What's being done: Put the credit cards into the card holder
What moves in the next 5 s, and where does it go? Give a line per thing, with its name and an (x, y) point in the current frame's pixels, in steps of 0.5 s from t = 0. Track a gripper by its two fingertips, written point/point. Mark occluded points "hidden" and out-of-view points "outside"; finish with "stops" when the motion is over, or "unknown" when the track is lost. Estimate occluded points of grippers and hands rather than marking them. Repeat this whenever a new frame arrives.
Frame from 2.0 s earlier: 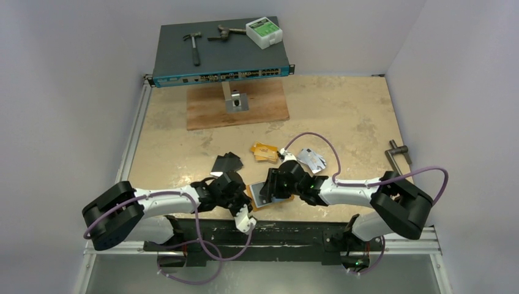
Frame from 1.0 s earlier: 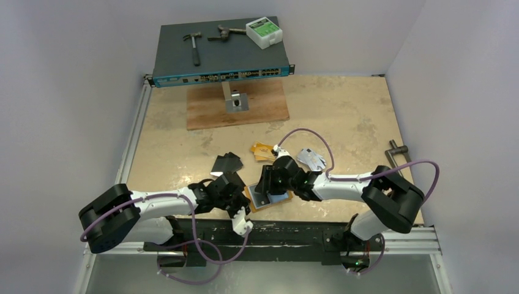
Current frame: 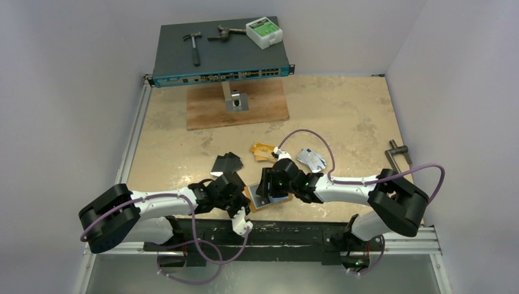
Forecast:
robot's left gripper: (250, 202)/(250, 202) (250, 202)/(250, 202) (250, 202)/(249, 202) (250, 201)/(249, 202) (245, 188)/(243, 192) (243, 184)/(241, 191) (259, 158)/(259, 163) (246, 136)/(247, 144) (248, 129)/(253, 141) (253, 132)/(257, 143) (252, 133)/(257, 145)
robot's right gripper: (257, 192)/(268, 191) (257, 192)/(267, 192) (255, 194)/(265, 194) (257, 190)/(268, 189) (266, 154)/(283, 155) (265, 151)/(284, 154) (263, 150)/(282, 152) (266, 149)/(284, 152) (269, 148)/(282, 150) (275, 151)/(287, 153) (270, 149)/(287, 154)

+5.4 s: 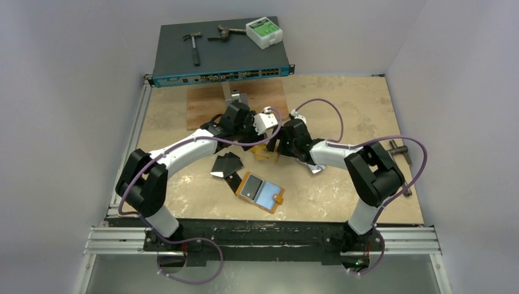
robot's left gripper: (250, 129)/(256, 142) (237, 130)/(246, 143) (237, 131)/(245, 144) (237, 131)/(246, 144) (238, 131)/(246, 144) (238, 131)/(247, 145) (239, 133)/(247, 146) (239, 132)/(247, 145) (238, 132)/(247, 145) (240, 132)/(248, 146) (244, 140)/(249, 154)
robot's right gripper: (267, 147)/(284, 150) (269, 150)/(281, 152) (272, 153)/(283, 156) (276, 154)/(284, 156) (281, 153)/(285, 154) (276, 155)/(292, 161) (273, 150)/(285, 154) (279, 155)/(285, 157) (283, 157)/(287, 158) (280, 148)/(281, 148) (276, 141)/(277, 141)

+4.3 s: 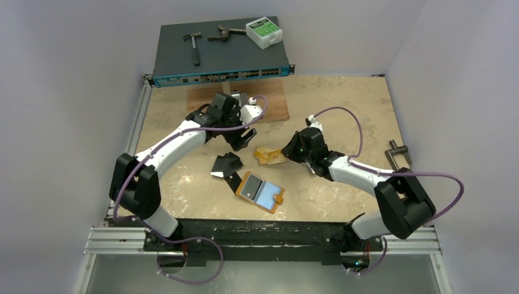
gold credit card: (275, 156) (272, 152) (269, 150) (265, 149) (262, 146) (257, 145) (257, 141) (257, 138) (257, 136) (260, 147) (268, 177)
robot's left gripper: (238, 132)/(247, 145) (243, 133)/(249, 148) (247, 145)/(252, 160) (253, 134)/(256, 152) (259, 150)/(257, 156) (256, 150)/(256, 150) (256, 145)/(256, 145) (257, 142)/(257, 142) (256, 142)/(256, 142) (255, 140)/(255, 148) (234, 169)/(237, 182)
robot's right gripper: (282, 150)/(285, 151) (276, 138)/(277, 138) (274, 140)/(275, 140) (269, 141)/(270, 140) (264, 139)/(264, 138) (260, 141)/(268, 133) (268, 146)/(271, 141) (261, 141)/(262, 140) (255, 140)/(256, 138) (264, 137)/(264, 136) (273, 186)/(274, 186)

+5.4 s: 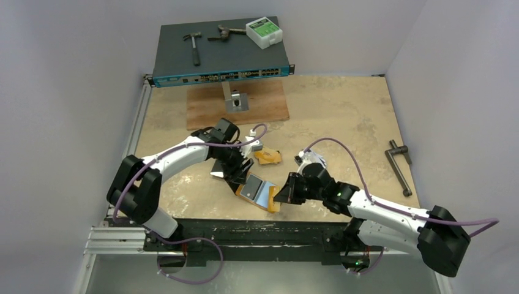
gold credit card: (274, 199) (276, 201) (279, 204) (279, 212) (279, 220) (278, 221) (279, 222) (279, 222) (279, 220) stops
robot's left gripper: (240, 173)/(245, 183) (242, 174)/(250, 181) (245, 181)/(250, 185) (249, 183)/(250, 183) stops
robot's right gripper: (274, 198)/(275, 198) (277, 201)/(278, 202) (278, 203)/(279, 203) (280, 207)/(281, 207) (279, 220)/(279, 220) (277, 220)/(278, 220) (279, 222)/(279, 222) (277, 220)/(278, 220) stops

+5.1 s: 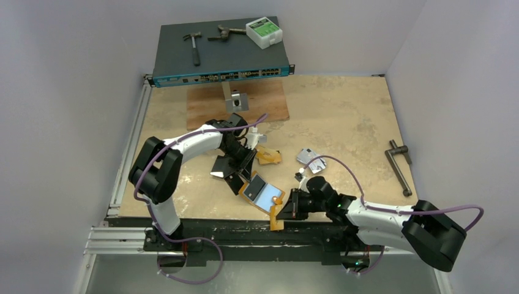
orange card holder with clear sleeves: (262, 193) (262, 193) (262, 193) (262, 193) (262, 193) (262, 193) (261, 192) (260, 192) (259, 192) (260, 191) (267, 183)
gold credit card: (277, 218) (277, 217) (277, 218) (278, 219) (277, 218) (276, 216) (272, 210) (266, 206) (264, 204) (267, 204) (275, 189)
robot's right gripper: (276, 217)/(277, 217) (276, 216)/(277, 216) (277, 217)/(278, 218) (277, 219)/(278, 219) (276, 217)/(277, 218) (275, 216)/(276, 216) (269, 208)/(270, 208) (262, 202)/(263, 203) (261, 201)/(262, 201) (265, 205)/(265, 205) (270, 188)/(270, 188)

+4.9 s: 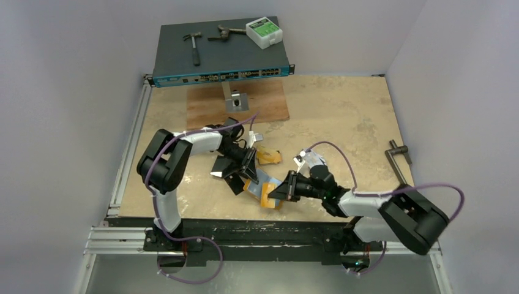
orange card holder with clear sleeves: (264, 188) (280, 164) (283, 155) (284, 151) stops
gold credit card: (270, 196) (297, 161) (296, 156) (296, 152) (296, 151) (296, 152) (295, 153) stops
robot's left gripper: (258, 182)/(259, 182) (270, 159)/(271, 159) (272, 147)/(272, 147) stops
robot's right gripper: (268, 194)/(269, 194) (295, 162)/(296, 162) (295, 155)/(295, 155) (296, 152)/(296, 151) (295, 149)/(295, 149) (298, 151)/(298, 151) (293, 152)/(294, 152) stops

